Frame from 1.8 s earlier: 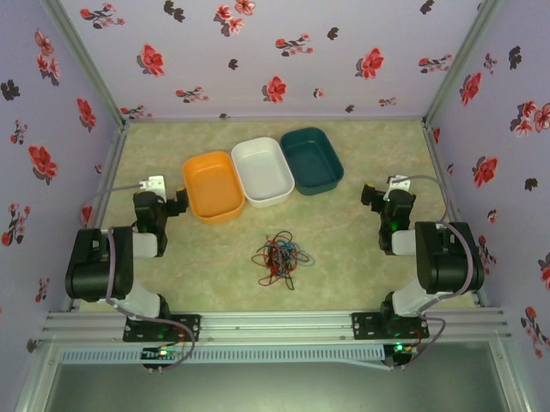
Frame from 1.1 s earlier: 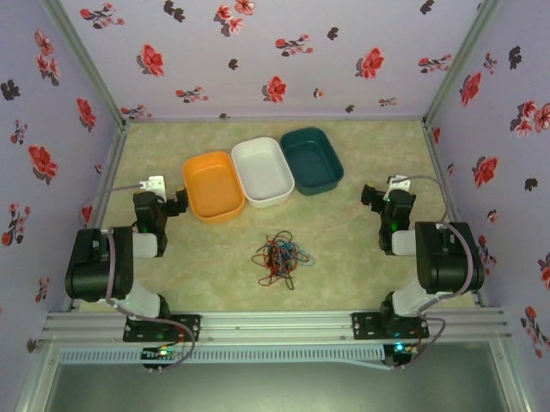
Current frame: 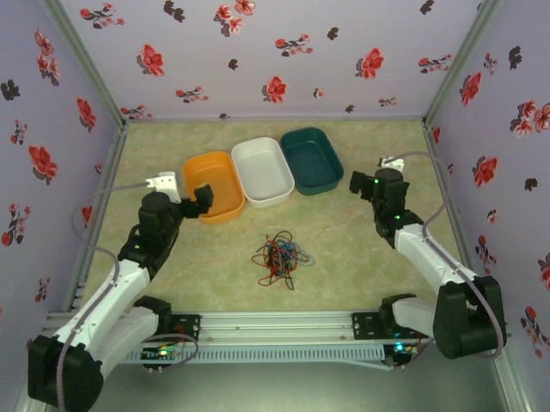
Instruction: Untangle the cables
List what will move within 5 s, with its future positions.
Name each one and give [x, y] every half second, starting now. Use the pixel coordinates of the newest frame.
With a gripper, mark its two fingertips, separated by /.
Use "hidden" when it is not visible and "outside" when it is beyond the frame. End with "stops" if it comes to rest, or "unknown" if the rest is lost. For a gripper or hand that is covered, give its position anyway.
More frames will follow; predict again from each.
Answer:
black cable: [278, 249] [278, 249] [278, 249] [278, 249] [277, 248] [272, 244] [266, 239] [264, 236] [267, 234] [271, 231] [275, 226]
black cable: [282, 266] [282, 266] [282, 266] [282, 266] [282, 266] [279, 263] [276, 259] stops
red cables: [276, 260] [276, 260] [276, 260] [276, 260] [276, 260] [274, 257] [272, 253] [272, 250] [273, 249] stops
blue cables: [289, 255] [289, 255] [289, 255] [289, 255] [288, 255] [286, 251] [284, 245] [284, 242] [284, 243] [286, 243] [288, 244]
robot's left gripper: [173, 187]/[204, 184] [228, 206]/[256, 210] [255, 212]/[279, 219] [261, 227]/[281, 232] [264, 232]/[280, 235] [266, 234]/[266, 234] [252, 220]/[253, 220] [251, 220]/[252, 220] [258, 219]/[258, 219] [269, 217]/[270, 217] [273, 214]/[273, 214]
robot's right gripper: [362, 174]/[392, 181] [332, 197]/[360, 200] [323, 220]/[341, 222] [307, 239]/[320, 240] [304, 254]/[312, 255] [309, 248]/[309, 248] [320, 232]/[320, 232] [332, 227]/[337, 228] [316, 220]/[328, 221] [289, 209]/[301, 209] [281, 217]/[292, 216]

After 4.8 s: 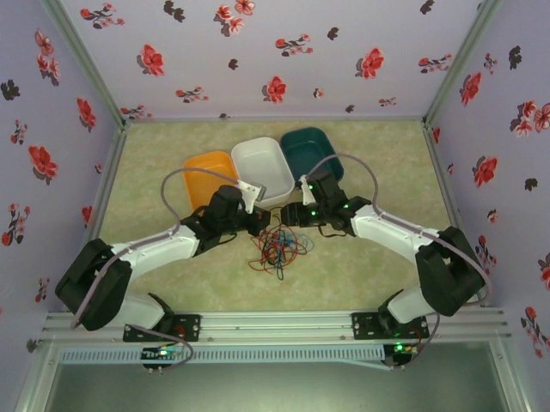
black cable: [273, 228] [278, 221] [283, 213] [289, 201] [294, 192] [295, 191] [296, 178] [298, 160] [308, 144] [316, 142] [313, 161]
robot's left gripper: [271, 214]/[271, 214] [273, 215]/[276, 216] [263, 217]/[276, 221] [268, 222]/[274, 224] [259, 213]/[274, 219] [265, 181]/[288, 191] [262, 174]/[280, 178] [247, 172]/[272, 178] [244, 180]/[274, 191] [240, 185]/[270, 196] [235, 185]/[266, 192]
robot's right gripper: [283, 217]/[294, 216] [283, 212]/[284, 212] [297, 203]/[297, 203] [306, 184]/[306, 184] [315, 177]/[315, 177] [314, 179]/[314, 179] [318, 178]/[318, 178] [332, 147]/[332, 147] [332, 124]/[332, 124] [339, 127]/[339, 127] [332, 144]/[332, 144]

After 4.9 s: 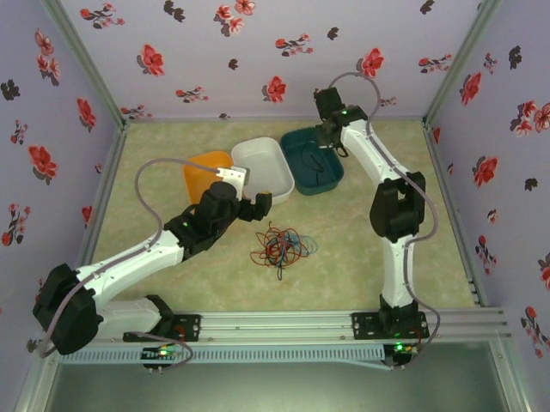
black cable: [278, 250] [278, 250] [278, 250] [278, 250] [278, 250] [278, 250] [278, 250] [278, 250] [280, 247] [293, 235] [295, 226]
black cable: [279, 257] [279, 257] [279, 257] [279, 257] [279, 257] [279, 257] [279, 257] [279, 257] [282, 255] [294, 248] [295, 241]
red cables: [278, 247] [278, 247] [278, 247] [278, 247] [278, 247] [278, 247] [278, 247] [278, 247] [281, 247] [293, 241] [295, 236]
blue cables: [291, 245] [291, 245] [291, 245] [291, 245] [291, 245] [291, 245] [291, 245] [291, 246] [293, 245] [299, 238] [301, 232]
robot's left gripper: [235, 185]/[266, 192] [234, 187]/[264, 192] [232, 188]/[263, 193] [226, 191]/[256, 192] [237, 210]/[265, 212] [250, 219]/[273, 219] [257, 221]/[277, 221] [259, 222]/[275, 221] [261, 224]/[272, 224] [266, 227]/[266, 227] [262, 227]/[266, 227]
robot's right gripper: [333, 141]/[333, 141] [328, 154]/[328, 154] [320, 157]/[328, 156] [323, 153]/[336, 152] [306, 200]/[316, 199] [297, 231]/[301, 232] [289, 234]/[292, 234] [286, 237]/[291, 238] [289, 238]/[289, 238] [301, 222]/[301, 222] [307, 213]/[308, 213]

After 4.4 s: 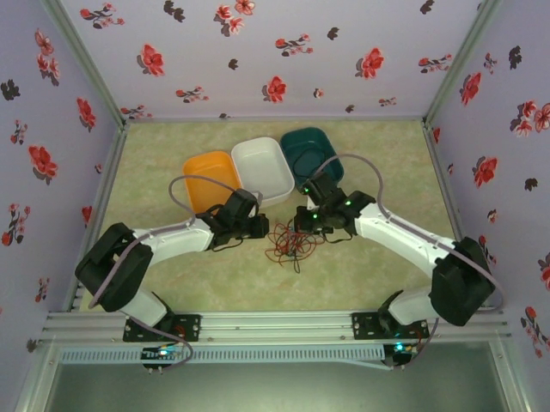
black cable: [292, 237] [294, 228] [297, 219] [299, 210] [299, 205] [298, 200] [301, 197] [315, 190] [327, 159] [324, 141] [319, 140]
black cable: [294, 250] [294, 242] [295, 235] [296, 227] [292, 232] [288, 236] stops
red cables: [292, 242] [294, 237] [296, 231] [298, 226] [293, 233] [289, 241] stops
blue cables: [299, 239] [301, 233] [303, 227] [305, 221] [301, 229] [297, 237] stops
robot's left gripper: [265, 226]/[267, 226] [264, 228]/[265, 228] [260, 218]/[274, 219] [260, 213]/[285, 216] [253, 210]/[280, 214] [244, 207]/[271, 210] [259, 206]/[282, 210] [265, 215]/[280, 218] [265, 228]/[281, 231] [260, 223]/[283, 228] [254, 217]/[281, 224]
robot's right gripper: [298, 226]/[298, 226] [308, 216]/[308, 216] [305, 206]/[305, 206] [308, 193]/[308, 193] [311, 186]/[312, 186] [312, 188]/[312, 188] [315, 183]/[315, 183] [338, 166]/[338, 166] [344, 143]/[345, 143] [333, 120]/[333, 120] [328, 114]/[328, 114]

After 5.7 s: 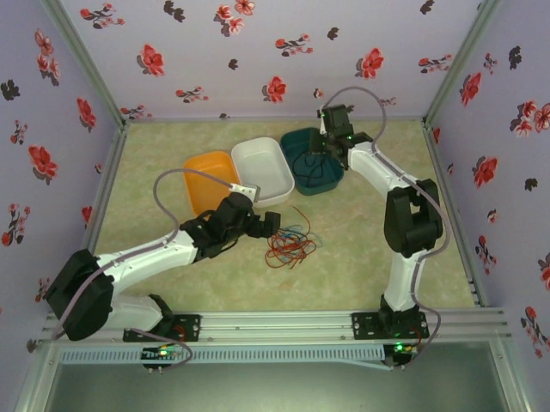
robot's left gripper: [247, 211]/[276, 216] [246, 210]/[275, 215] [242, 211]/[271, 214] [240, 210]/[268, 211] [251, 212]/[275, 213] [255, 229]/[274, 228] [248, 231]/[263, 229] [253, 233]/[260, 231] [258, 232]/[260, 232] stops
robot's right gripper: [318, 140]/[318, 140] [314, 157]/[314, 157] [316, 166]/[320, 167] [324, 158]/[334, 159] [310, 184]/[320, 184] [296, 208]/[304, 207] [283, 216]/[290, 215] [271, 221]/[278, 220] [265, 237]/[274, 234] [266, 241]/[275, 238] [273, 235]/[276, 234]

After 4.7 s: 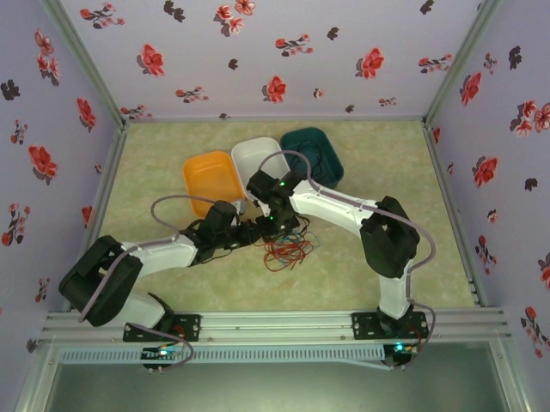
black cable: [284, 241] [283, 236] [279, 227] [289, 220] [309, 217] [328, 213] [366, 190] [398, 173] [396, 173] [365, 171] [334, 168]
blue cables: [294, 241] [291, 239] [284, 237] [283, 237] [287, 238] [291, 239] [296, 243] stops
robot's left gripper: [259, 232]/[260, 232] [259, 232]/[260, 232] [260, 232]/[260, 232] [259, 233]/[260, 232] [257, 237]/[258, 236] [256, 239]/[257, 239] [255, 240]/[256, 240] [255, 241]/[256, 241] [251, 234]/[264, 231] [253, 193]/[274, 193] [288, 169]/[304, 193]
robot's right gripper: [269, 240]/[275, 237] [276, 227]/[276, 227] [273, 210]/[273, 210] [276, 199]/[276, 199] [297, 187]/[297, 187] [341, 183]/[341, 183] [375, 166]/[375, 166] [428, 155]/[428, 155] [400, 146]/[400, 146] [352, 141]/[352, 141] [330, 138]/[331, 138]

